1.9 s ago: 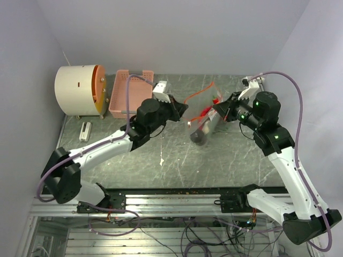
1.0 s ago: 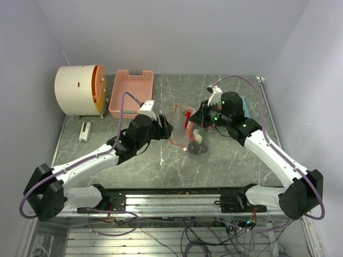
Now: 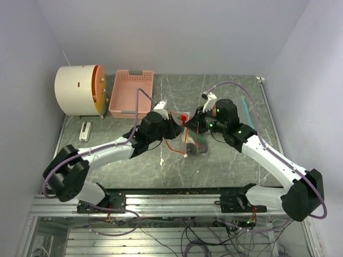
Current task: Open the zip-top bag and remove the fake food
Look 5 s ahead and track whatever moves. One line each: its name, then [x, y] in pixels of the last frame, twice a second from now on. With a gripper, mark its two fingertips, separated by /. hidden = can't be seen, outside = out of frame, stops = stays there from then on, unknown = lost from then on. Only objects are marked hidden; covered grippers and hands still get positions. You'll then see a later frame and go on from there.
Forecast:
clear zip-top bag with orange zipper: [186, 135] [189, 138] [191, 140] [192, 140] [191, 141] [192, 140] [193, 138] [190, 143] [190, 145] stops
dark round fake fruit: [191, 149] [192, 151] [193, 152] [194, 152] [194, 152] [194, 152] [194, 151] [190, 153] [189, 155] stops
red fake chili pepper: [183, 120] [187, 123] [190, 124] [191, 124] [191, 124] [191, 125] [189, 126] [188, 130] stops
dark red fake plum: [203, 149] [203, 148] [204, 148] [204, 147] [202, 146] [202, 146] [204, 145] [201, 151] [201, 154] stops
green fake cucumber: [197, 138] [199, 139] [200, 139] [198, 137] [198, 138] [199, 137] [200, 135] [199, 146] [199, 150] stops
robot's left gripper: [182, 129]/[182, 129] [185, 137]/[187, 137] [185, 140]/[187, 140] [184, 143]/[190, 143] [184, 143]/[191, 143] [185, 144]/[194, 144] [186, 145]/[195, 145] [186, 147]/[191, 148] [186, 148]/[190, 148] [186, 152]/[193, 154] [190, 156]/[195, 159]
robot's right gripper: [185, 125]/[185, 124] [179, 128]/[180, 128] [198, 125]/[209, 124] [206, 140]/[213, 142] [203, 142]/[211, 143] [208, 136]/[209, 136] [212, 129]/[212, 129] [212, 134]/[212, 133] stops

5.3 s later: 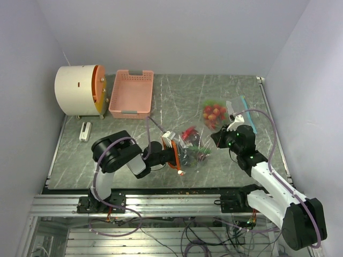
dark round fake fruit: [187, 157] [178, 155] [166, 144] [152, 122] hidden [141, 107] [135, 108] [127, 108] [126, 107] [130, 107] [130, 107]
robot's left gripper: [188, 158]/[194, 160] [178, 154]/[185, 157] [159, 145]/[168, 147] [142, 116]/[153, 115] [131, 95]/[142, 92] [128, 98]/[144, 94] [142, 122]/[156, 120] [148, 149]/[157, 147] [161, 156]/[164, 155] [173, 148]/[175, 148] [176, 150]/[179, 150]

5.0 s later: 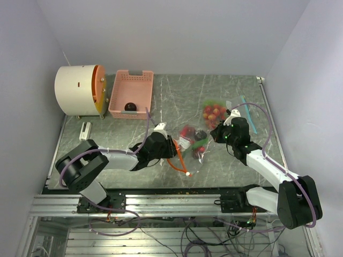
clear zip-top bag with orange zipper: [189, 148] [191, 146] [193, 142] [192, 141] [190, 141] [189, 141] [186, 143] stops
red fake chili pepper: [183, 134] [184, 133] [185, 130] [186, 131] [176, 133] [163, 136] [145, 119] hidden hidden [125, 97] [125, 96]
robot's left gripper: [176, 150]/[179, 150] [178, 144]/[183, 144] [173, 139]/[186, 141] [180, 140]/[183, 141] [170, 144]/[174, 144] [157, 146]/[161, 147] [139, 137]/[143, 138] [125, 107]/[128, 107] [120, 93]/[123, 93] [116, 93]/[129, 90] [143, 117]/[151, 117]

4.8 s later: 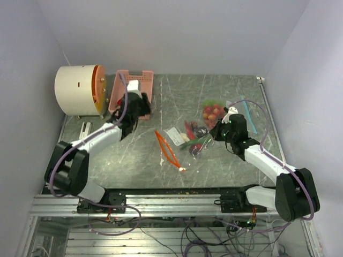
clear zip-top bag with orange zipper: [186, 143] [186, 143] [187, 143] [191, 142] [193, 141] [191, 142] [191, 141] [191, 141] [189, 142] [188, 143] [195, 143]
robot's left gripper: [139, 105]/[148, 104] [150, 137]/[154, 136] [166, 153]/[169, 153] [179, 145]/[184, 145] [179, 143]/[189, 145] [179, 147]/[184, 150] [182, 147]/[189, 153] [187, 146]/[187, 146] [181, 146]/[181, 146] [176, 149]/[176, 149] [173, 148]/[182, 153]
robot's right gripper: [210, 131]/[211, 131] [210, 130]/[211, 130] [209, 130]/[210, 130] [209, 130]/[210, 130] [209, 130]/[210, 130] [209, 130]/[209, 130] [209, 130]/[210, 130] [209, 130]/[210, 130] [209, 130]/[210, 130] [209, 131]/[209, 131] [215, 122]/[215, 122]

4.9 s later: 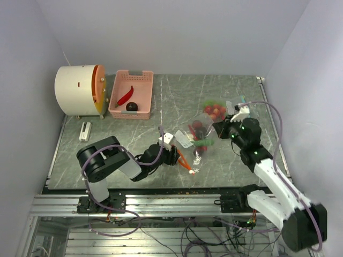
clear zip-top bag with orange zipper: [195, 142] [200, 143] stops
dark red fake plum: [198, 151] [192, 149] [190, 149] [187, 149] [182, 149] hidden hidden [145, 100] [139, 94] stops
green fake cucumber: [200, 143] [199, 153] [201, 153] [201, 154] [199, 156] [199, 156] [199, 156] [199, 156] [201, 157] stops
robot's left gripper: [173, 149]/[181, 153] [178, 148]/[188, 154] [181, 146]/[191, 152] [186, 146]/[193, 150] [181, 144]/[188, 149] [147, 116]/[156, 117] [134, 94]/[143, 92] [129, 94]/[145, 92] [150, 118]/[161, 119] [162, 146]/[170, 148] [180, 157]/[187, 158]
robot's right gripper: [213, 124]/[214, 124] [211, 129]/[212, 129] [209, 132]/[209, 132] [208, 132]/[209, 132] [208, 131]/[209, 131] [208, 130]/[208, 130] [208, 130]/[208, 130] [208, 130]/[209, 130] [208, 129]/[213, 129] [209, 127]/[222, 127] [213, 129]/[225, 130]

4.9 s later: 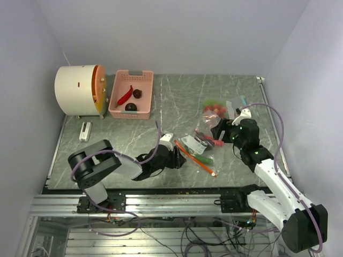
green fake cucumber: [202, 158] [202, 158] [203, 159] [197, 158] [190, 157] [187, 157] [192, 157] [198, 157] [199, 159] [196, 161] [188, 163]
robot's left gripper: [179, 157]/[185, 159] [188, 156]/[189, 156] [186, 151]/[186, 151] [186, 143]/[186, 143] [177, 130]/[177, 130] [175, 141]/[178, 140] [185, 148]/[188, 148] [184, 146]/[193, 146] [192, 146]/[196, 146] [193, 147]/[194, 147] [183, 147]/[184, 147]
robot's right gripper: [212, 129]/[225, 130] [218, 131]/[221, 131] [216, 133]/[217, 133] [209, 140]/[209, 140] [196, 145]/[197, 145] [199, 143]/[199, 143] [199, 142]/[199, 142] [199, 142]/[199, 142] [199, 142]/[199, 142] [200, 142]/[200, 142] [202, 141]/[203, 141]

